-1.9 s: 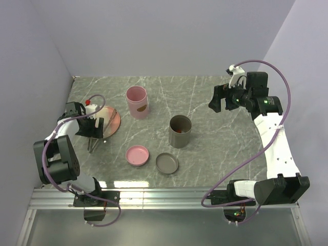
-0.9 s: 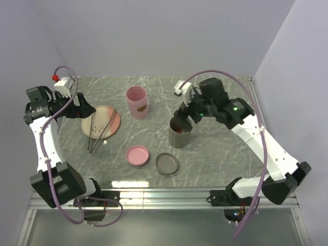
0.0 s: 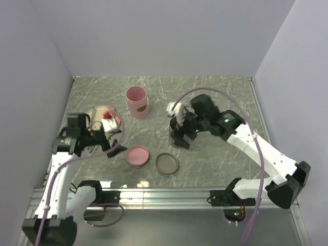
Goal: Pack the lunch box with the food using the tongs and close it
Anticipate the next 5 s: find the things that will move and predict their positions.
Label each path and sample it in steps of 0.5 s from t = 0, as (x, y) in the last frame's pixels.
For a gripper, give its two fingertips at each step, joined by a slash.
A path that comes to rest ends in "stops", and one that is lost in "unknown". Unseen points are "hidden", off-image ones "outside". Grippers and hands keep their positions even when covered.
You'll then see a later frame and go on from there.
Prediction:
gray lid with brown handle: (167, 163) (167, 163) (167, 163) (167, 163) (169, 162) hidden (157, 106) (158, 106) stops
robot's left gripper: (122, 132)/(127, 148) (161, 160)/(156, 173) (164, 166)/(158, 174) (161, 170)/(158, 173) (167, 170)/(167, 170) (172, 141)/(172, 141) (165, 118)/(165, 118) (165, 120)/(165, 120) stops
robot's right gripper: (174, 144)/(180, 126) (198, 117)/(211, 106) (207, 111)/(222, 103) (211, 109)/(226, 102) (213, 109)/(228, 102) (223, 97)/(236, 93) (202, 90)/(203, 91) (181, 99)/(179, 96) (173, 106)/(169, 102) (168, 108)/(165, 107) (165, 109)/(162, 108)

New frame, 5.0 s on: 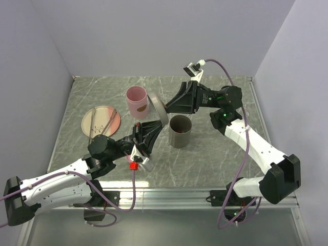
gray lid with brown handle: (158, 109) (159, 110) (165, 101) (175, 87) (178, 97) (179, 110) (180, 122) (180, 126) stops
robot's left gripper: (167, 121)/(167, 121) (168, 122)/(168, 122) (164, 120)/(168, 128) (126, 84)/(145, 100) (109, 104)/(127, 108) (106, 107)/(123, 111) (108, 109)/(124, 112) (108, 110)/(125, 113) (108, 111)/(125, 113) (118, 115)/(131, 118) (152, 128)/(158, 128)
robot's right gripper: (165, 109)/(162, 108) (163, 109)/(163, 109) (169, 100)/(169, 100) (180, 84)/(180, 84) (182, 101)/(182, 101) (179, 112)/(179, 112) (182, 120)/(182, 120) (182, 123)/(182, 123) stops

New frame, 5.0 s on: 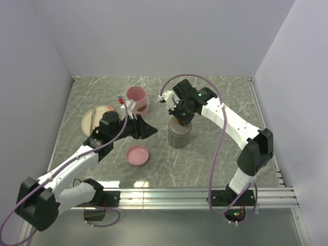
gray lid with brown handle: (180, 126) (180, 126) (182, 129) (188, 137) (195, 145) (195, 145) (195, 145) (195, 145) (195, 145) hidden hidden
gray cylindrical container: (180, 132) (180, 132) (181, 135) (188, 143) (194, 151) stops
robot's left gripper: (151, 128)/(157, 129) (161, 128)/(165, 126) (167, 125)/(169, 123) (176, 127)/(178, 126) (187, 139)/(190, 138) (181, 133)/(186, 132) (161, 119)/(168, 119) (135, 115)/(145, 119) (110, 112)/(117, 113) (90, 115)/(95, 111) (87, 119)/(96, 118)
robot's right gripper: (181, 124)/(181, 124) (181, 124)/(181, 124) (181, 124)/(181, 124) (186, 130)/(186, 130) (197, 143)/(197, 143) (193, 143)/(196, 138) (194, 146)/(198, 139) (193, 145)/(199, 135) (189, 126)/(198, 110) (158, 146)/(159, 129) (142, 169)/(139, 154)

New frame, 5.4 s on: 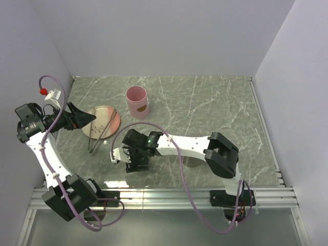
pink lid with brown handle: hidden hidden (131, 132) (136, 122) (147, 101) (153, 94) (154, 95) (153, 97) (151, 98) (150, 97) (143, 87)
robot's left gripper: (85, 117)/(95, 116) (84, 114)/(95, 114) (84, 112)/(95, 114) (87, 103)/(98, 108) (120, 90)/(127, 101) (135, 87)/(140, 94) (142, 89)/(147, 94) (144, 90)/(148, 94) (147, 91)/(149, 94) (148, 93)/(148, 93) (140, 81)/(140, 81)
robot's right gripper: (139, 171)/(136, 158) (139, 168)/(138, 163) (136, 165)/(136, 165) (139, 102)/(139, 102) (149, 94)/(149, 94) (157, 88)/(157, 88) (157, 89)/(157, 89) (156, 90)/(156, 90) (155, 91)/(155, 91) (155, 90)/(152, 94) (164, 85)/(164, 93)

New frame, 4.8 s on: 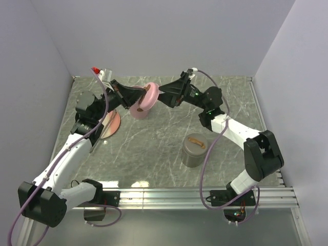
pink lid with brown handle: (149, 96) (138, 85) (136, 89) (136, 92) stops
robot's left gripper: (145, 90)/(145, 90) (136, 77)/(136, 77) (135, 84)/(135, 84) (137, 85)/(137, 85) (137, 89)/(137, 89) (138, 89)/(138, 89) (137, 88)/(137, 88) (137, 89)/(137, 89) (136, 89)/(136, 89) (136, 89)/(137, 90) (133, 82)/(138, 82)
robot's right gripper: (159, 87)/(155, 96) (170, 78)/(177, 80) (190, 89)/(204, 81) (195, 88)/(209, 82) (195, 89)/(209, 83) (195, 90)/(208, 85) stops

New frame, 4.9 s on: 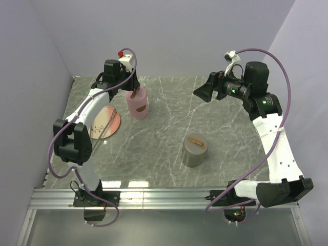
pink lid with brown handle: (136, 94) (136, 94) (136, 95) (140, 100) (150, 123) (157, 141) (158, 143) (158, 143) (158, 143) (162, 141) (164, 140)
pink cylindrical container: (137, 103) (137, 103) (138, 103) (141, 108) (151, 131) (157, 148) (158, 150) (158, 150) (158, 150) (162, 148) (163, 148)
robot's left gripper: (134, 84)/(139, 85) (123, 76)/(126, 75) (128, 86)/(129, 84) (141, 100)/(141, 99) (153, 121)/(153, 120) (168, 139)/(169, 138) (150, 111)/(152, 110) (128, 133)/(131, 141) (143, 145)/(145, 156) (149, 142)/(151, 153) (154, 143)/(154, 154)
robot's right gripper: (194, 91)/(207, 86) (194, 91)/(207, 86) (194, 92)/(207, 87) (197, 93)/(210, 88) (197, 95)/(211, 90) (199, 95)/(213, 90) (200, 96)/(213, 91) stops

